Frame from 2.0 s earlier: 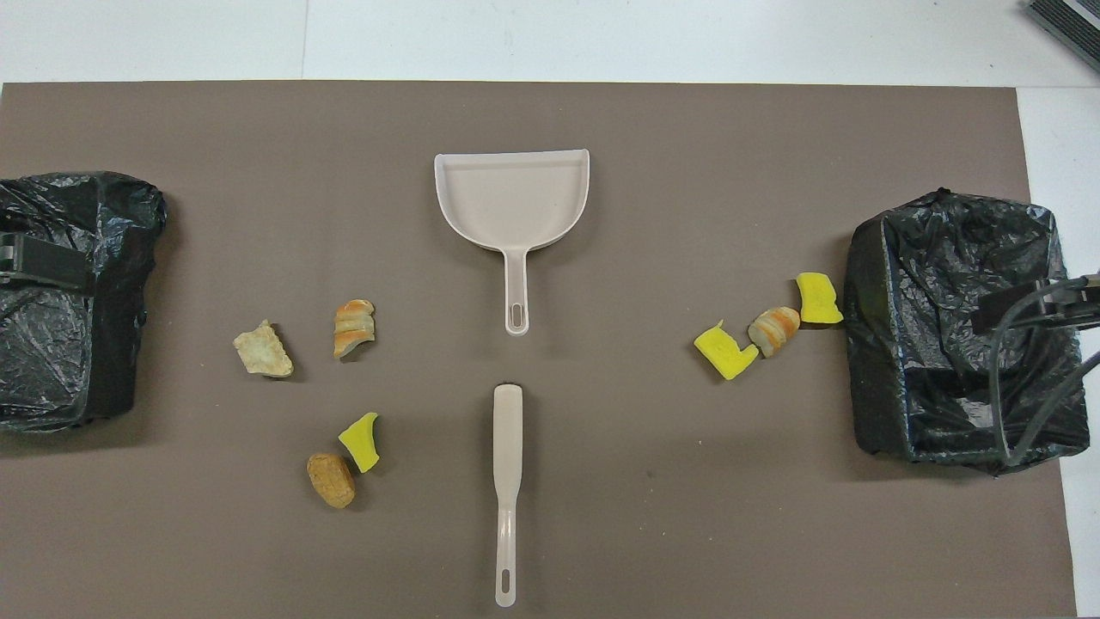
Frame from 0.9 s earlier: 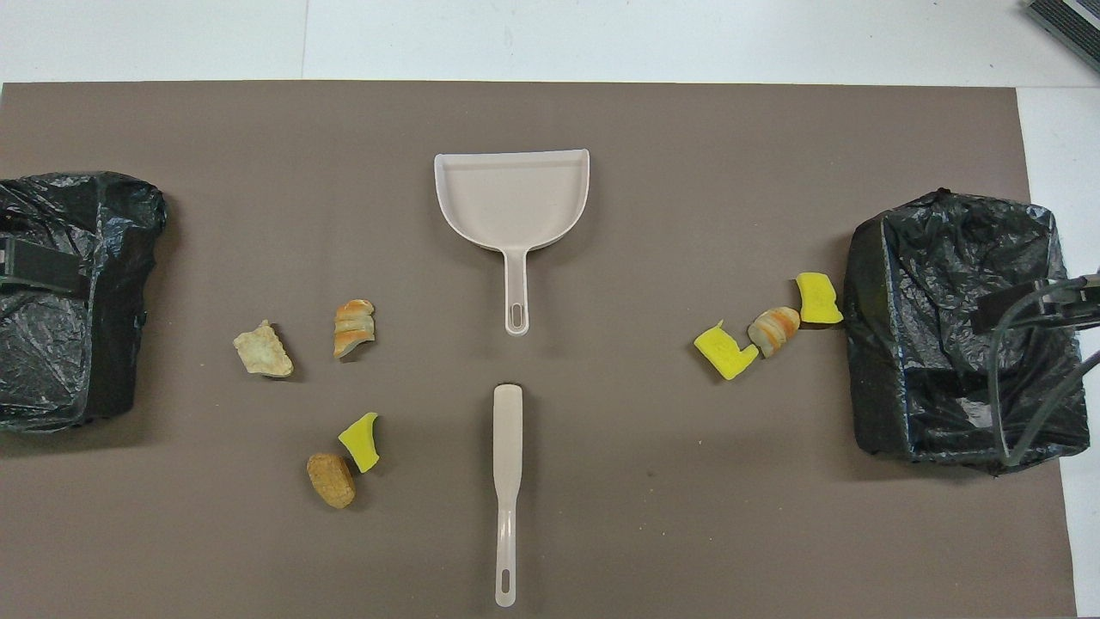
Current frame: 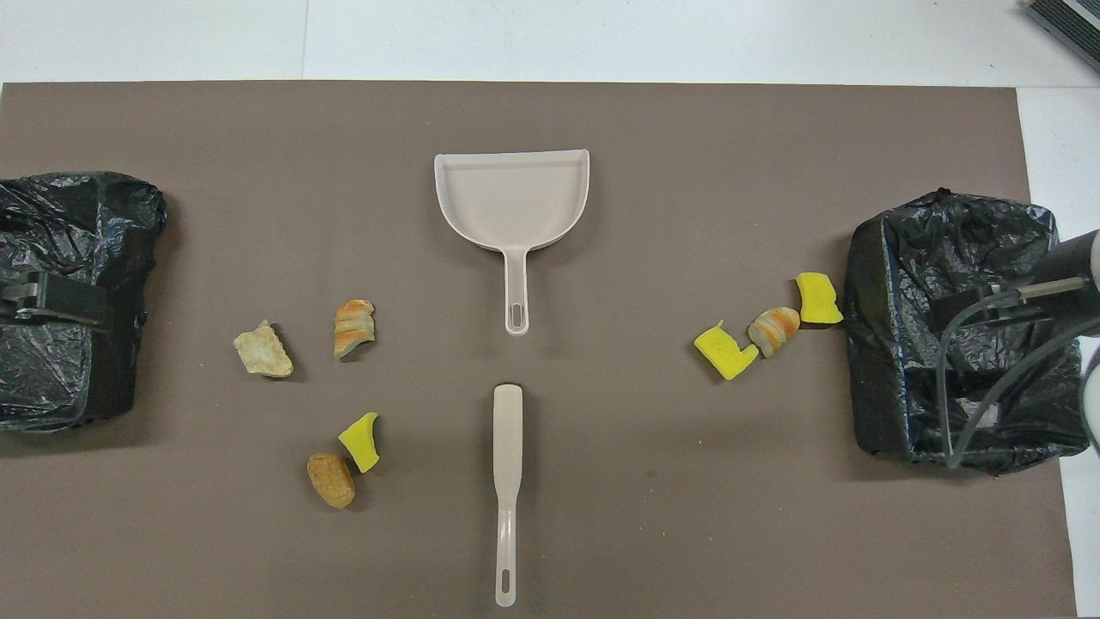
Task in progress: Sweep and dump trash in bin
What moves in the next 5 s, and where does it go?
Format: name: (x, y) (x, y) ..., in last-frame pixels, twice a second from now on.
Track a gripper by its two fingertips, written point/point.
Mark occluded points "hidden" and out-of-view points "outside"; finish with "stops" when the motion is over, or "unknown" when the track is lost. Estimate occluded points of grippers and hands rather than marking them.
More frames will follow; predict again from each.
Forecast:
beige dustpan: (512, 217) (512, 217) (512, 217) (512, 217) (512, 217) (510, 217) (503, 218) (510, 213) (541, 208) (588, 208) (615, 230)
robot's left gripper: (101, 319)/outside (169, 345)/(70, 346) (263, 368)/(170, 365) (394, 412)/(307, 411) (455, 469)/(375, 465) (493, 505)/(418, 502) (517, 525)/(447, 520) (528, 539)/(461, 535) (531, 545)/(466, 541) (519, 546)/(482, 544) (508, 547)/(489, 546)
robot's right gripper: (1024, 305)/(934, 319) (965, 296)/(886, 321) (853, 283)/(784, 301) (735, 276)/(667, 284) (637, 264)/(572, 266) (550, 268)/(486, 268) (517, 289)/(480, 291) (520, 288)/(498, 290) (561, 271)/(538, 273) (643, 268)/(623, 278) (708, 272)/(693, 290)

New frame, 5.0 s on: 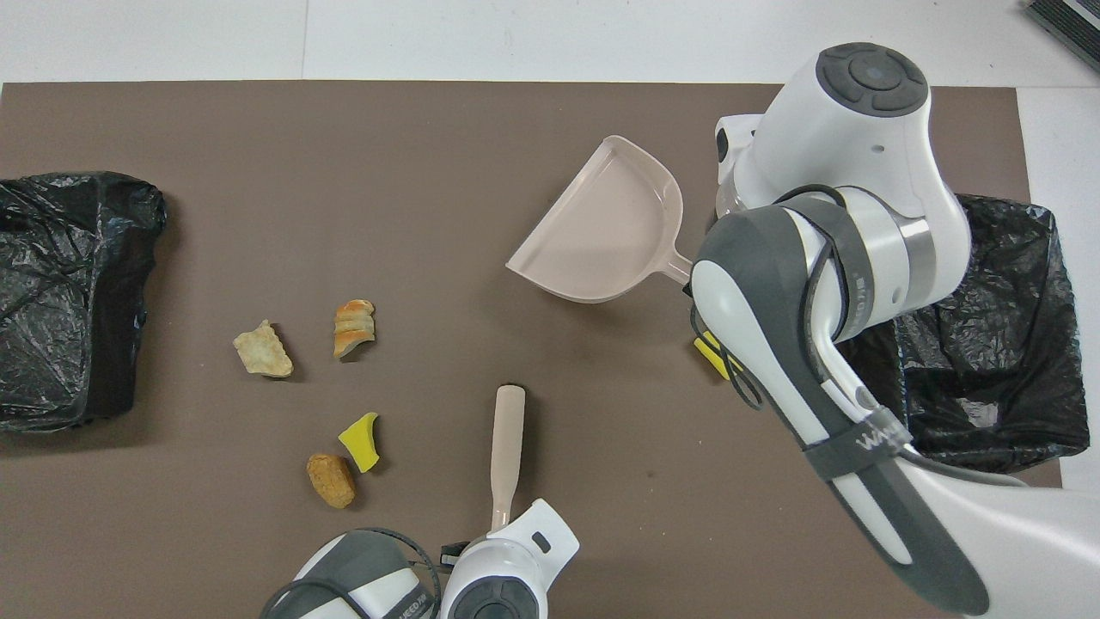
beige dustpan: (615, 230) (617, 290) (612, 331) (600, 383) stops
beige hand brush: (504, 492) (482, 493) (415, 472) (357, 481) (293, 485) (258, 488) (260, 499) (283, 497) (316, 480) (342, 459) (380, 444)
yellow sponge scrap: (361, 442) (361, 442) (361, 442) (361, 442) (361, 442) (361, 442) (361, 442) (365, 440) (374, 436) (393, 430) (423, 426)
brown nugget: (332, 480) (332, 480) (332, 480) (332, 480) (332, 480) (332, 480) (332, 480) (338, 476) (352, 469) (371, 461) hidden
robot's left gripper: (507, 547)/(489, 546) (490, 552)/(471, 552) (432, 533)/(412, 536) (380, 538)/(359, 544) (319, 539)/(298, 548) (285, 534)/(264, 545) (291, 553)/(270, 563) (310, 550)/(290, 559) (343, 531)/(324, 539) (367, 504)/(349, 512) (411, 489)/(393, 497)
robot's right gripper: (709, 273)/(694, 291) (724, 300)/(718, 324) (719, 339)/(714, 362) (700, 371)/(699, 395) (706, 367)/(707, 390) (710, 364)/(712, 387) (705, 364)/(707, 386) stops

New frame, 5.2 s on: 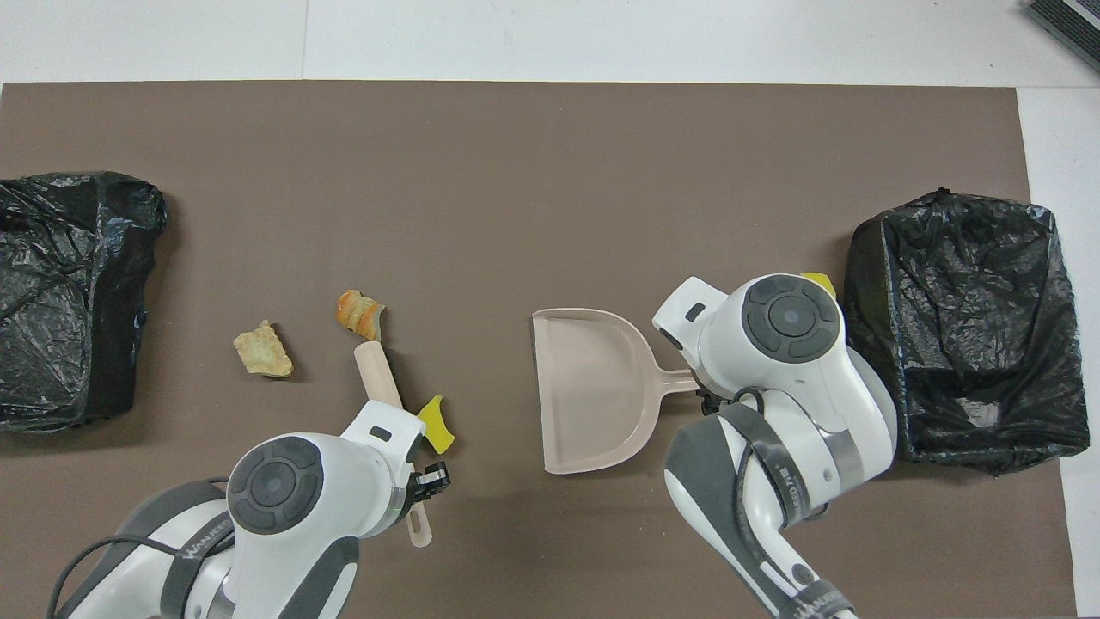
beige hand brush: (394, 440) (402, 414) (330, 370) (238, 338) (184, 337) (201, 334) (262, 334) (308, 347) (351, 386) (363, 402) (307, 390)
pale bread chunk: (263, 351) (263, 351) (263, 351) (263, 351) (263, 351) (263, 351) (294, 365) (320, 382) (327, 402) stops
striped croissant piece: (359, 315) (359, 315) (359, 315) (359, 315) (359, 315) (359, 315) (359, 315) (375, 328) (419, 368) (443, 392) (443, 392)
yellow sponge scrap: (433, 425) (452, 422) (447, 418) (447, 418) (447, 418) (447, 418) (447, 418) (447, 418) (454, 429) (462, 442) (462, 442)
robot's left gripper: (422, 488)/(405, 495) (444, 475)/(426, 481) (345, 418)/(325, 421) (230, 394)/(210, 396) (181, 398)/(160, 398) (197, 390)/(178, 389) (252, 389)/(234, 385) (285, 400)/(270, 392) (324, 445)/(311, 433) (339, 458)/(325, 446) (290, 446)/(272, 438)

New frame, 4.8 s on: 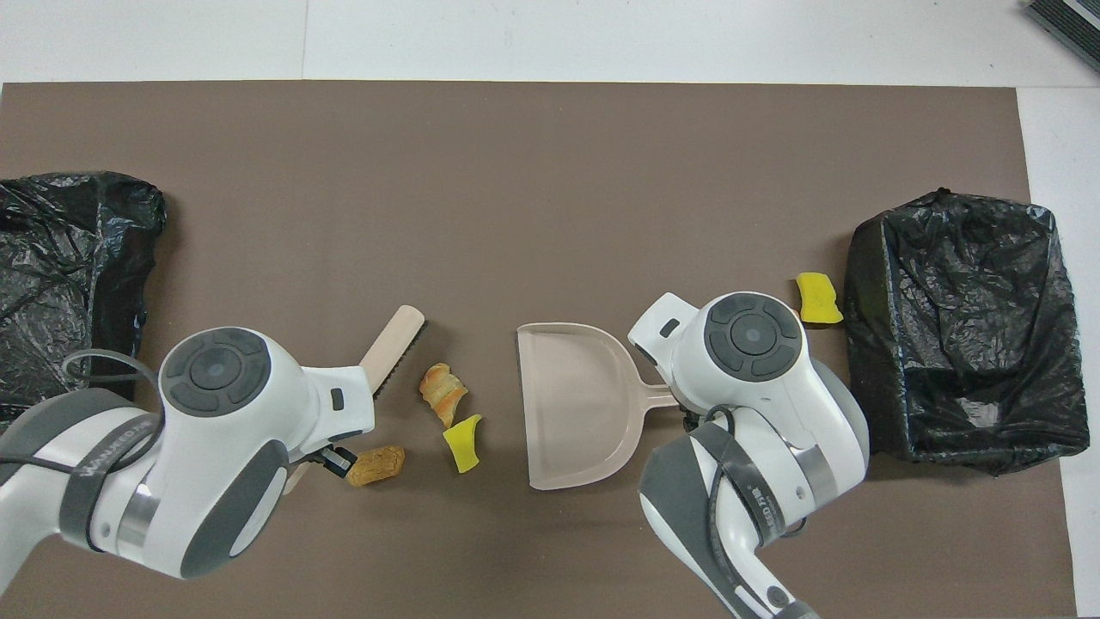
beige dustpan: (589, 404) (589, 404) (589, 404) (587, 406) (581, 409) (581, 409) (581, 409) (581, 409) (577, 415) (573, 420) (567, 419)
beige hand brush: (347, 397) (274, 399) (264, 420) (361, 426) (455, 446) (478, 464) (454, 479) (385, 496) (381, 499) (385, 500) (436, 474)
pale bread chunk: hidden (325, 404) (337, 402) (406, 394) (491, 392) (513, 391) (518, 390) (508, 390) (502, 393) stops
striped croissant piece: (443, 392) (443, 392) (443, 392) (469, 394) (524, 397) (547, 388) (559, 383) (559, 383) (554, 388) stops
yellow sponge scrap: (462, 442) (462, 442) (462, 442) (470, 446) (486, 456) hidden hidden (516, 468) (512, 473) stops
brown nugget: (375, 464) (375, 464) (375, 464) (375, 464) hidden hidden (375, 464) hidden hidden (409, 445) (459, 425)
robot's left gripper: (325, 452)/(309, 442) (241, 453)/(221, 449) (252, 477)/(232, 478) (378, 476)/(360, 478) (483, 499)/(465, 501) (523, 512)/(505, 514) (491, 542)/(472, 548) (425, 541)/(407, 553) (384, 564)/(367, 577) (417, 549)/(400, 561) (474, 514)/(458, 524)
robot's right gripper: (684, 380)/(686, 403) (685, 381)/(687, 404) (685, 382)/(687, 405) (681, 388)/(682, 411) (676, 392)/(677, 415) (676, 392)/(678, 415) (677, 392)/(678, 415) (678, 392)/(679, 415) (668, 397)/(670, 420) stops

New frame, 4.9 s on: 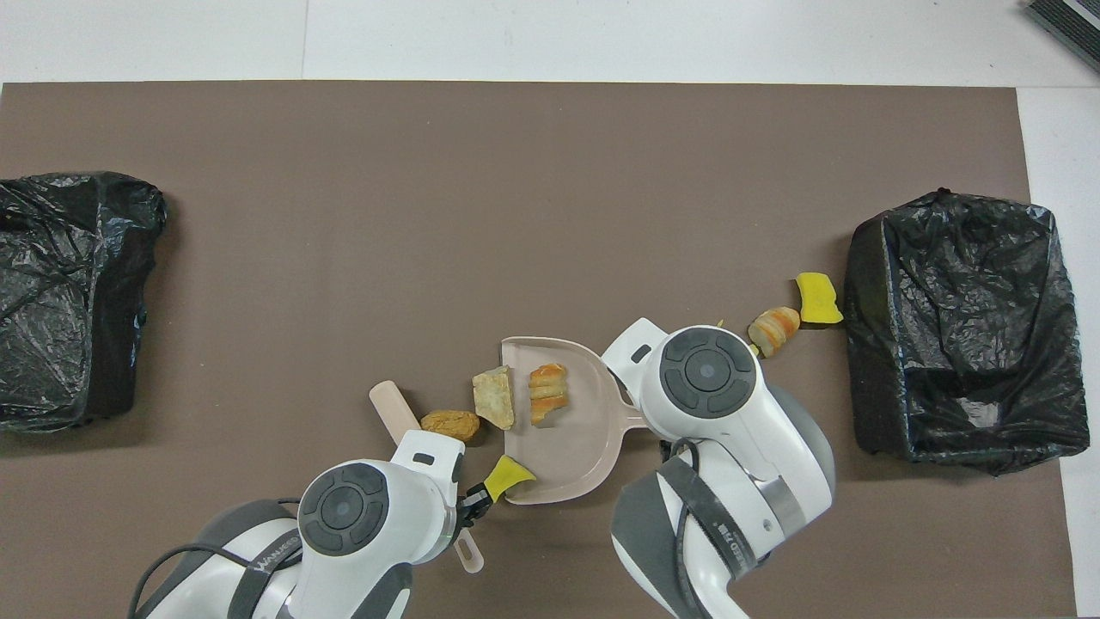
beige dustpan: (569, 420) (556, 417) (559, 409) (574, 398) (584, 389) (585, 381) (583, 371) (584, 366) (607, 374) (623, 383) (622, 387)
beige hand brush: (426, 475) (497, 473) (529, 468) (544, 461) (553, 458) (555, 457) (555, 440) (536, 439) (499, 480) (489, 517) (513, 515)
pale bread chunk: (493, 397) (529, 392) (553, 383) (564, 375) (566, 368) (564, 359) (560, 349) (560, 345) (583, 353) (597, 363) (595, 366)
striped croissant piece: (547, 392) (561, 381) (575, 371) (587, 362) (594, 355) (594, 347) (591, 337) (594, 334) (616, 339) (626, 345) (622, 346)
yellow sponge scrap: (507, 476) hidden (522, 457) hidden hidden hidden hidden hidden (507, 461) (507, 461) (516, 455)
brown nugget: (450, 425) (517, 430) (552, 426) (569, 420) (556, 422) (531, 423) (529, 409) (533, 403) (565, 417) (586, 430) (588, 433)
robot's left gripper: (465, 517)/(449, 527) (538, 522)/(520, 528) (557, 526)/(539, 529) (564, 516)/(546, 519) (581, 518)/(561, 521) (581, 518)/(562, 521) (595, 502)/(575, 508) (584, 485)/(565, 492) (538, 520)/(520, 531) (543, 570)/(529, 586) (560, 544)/(547, 559)
robot's right gripper: (665, 402)/(666, 425) (645, 410)/(644, 433) (654, 404)/(652, 427) (670, 394)/(668, 417) (677, 388)/(676, 411) (676, 370)/(675, 394) (674, 365)/(672, 387) (670, 361)/(668, 384) (711, 353)/(712, 376) stops

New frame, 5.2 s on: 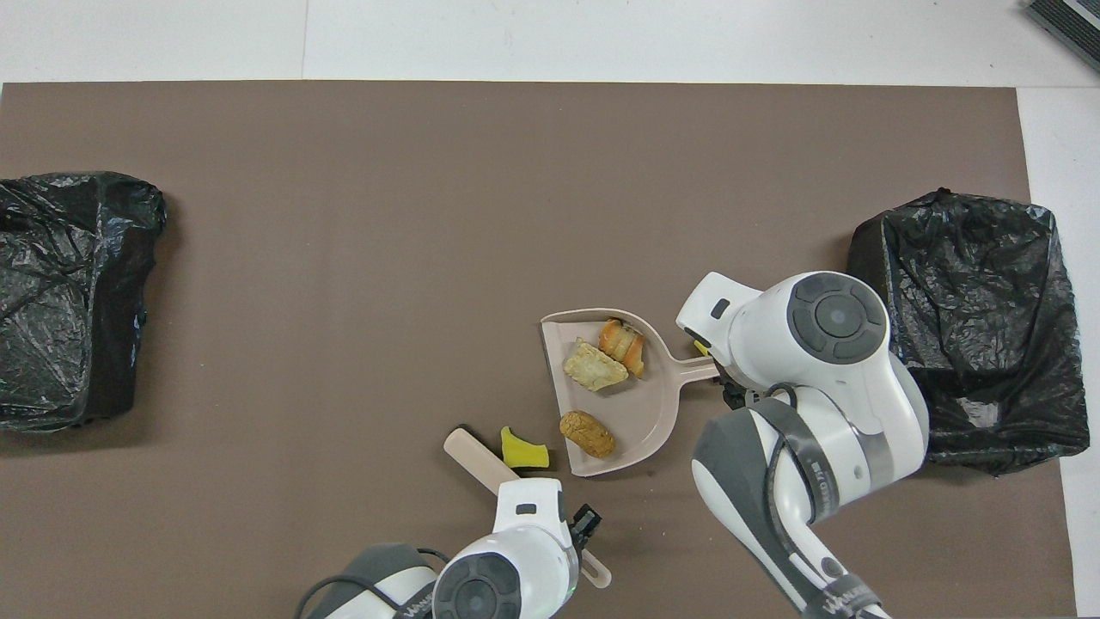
beige hand brush: (524, 504) (590, 482) (600, 478) (605, 471) (578, 474) (550, 476) (525, 473) (524, 458) (529, 454) (546, 455) (566, 454)
yellow sponge scrap: (522, 451) (580, 423) (594, 420) (618, 415) (588, 411) (556, 408) (546, 406) (549, 407) (548, 407) (556, 404) (571, 399)
brown nugget: (588, 433) (627, 413) (637, 406) (648, 401) (643, 402) (638, 404) (636, 404) (642, 413) (630, 418) (616, 418) (612, 416)
robot's left gripper: (579, 535)/(567, 549) (644, 513)/(632, 524) (650, 515)/(636, 525) (648, 518)/(633, 525) (623, 513)/(606, 519) (582, 532)/(564, 538) (552, 529)/(534, 534) (555, 511)/(538, 517) (564, 505)/(547, 511) (583, 506)/(567, 512) (610, 504)/(594, 510)
robot's right gripper: (714, 351)/(719, 374) (707, 343)/(715, 378) (709, 332)/(720, 378) (726, 321)/(740, 365) (725, 333)/(732, 353) (722, 329)/(729, 349) (721, 330)/(727, 351) (725, 338)/(731, 359) (711, 346)/(717, 367) (700, 351)/(705, 372) (690, 353)/(693, 375)

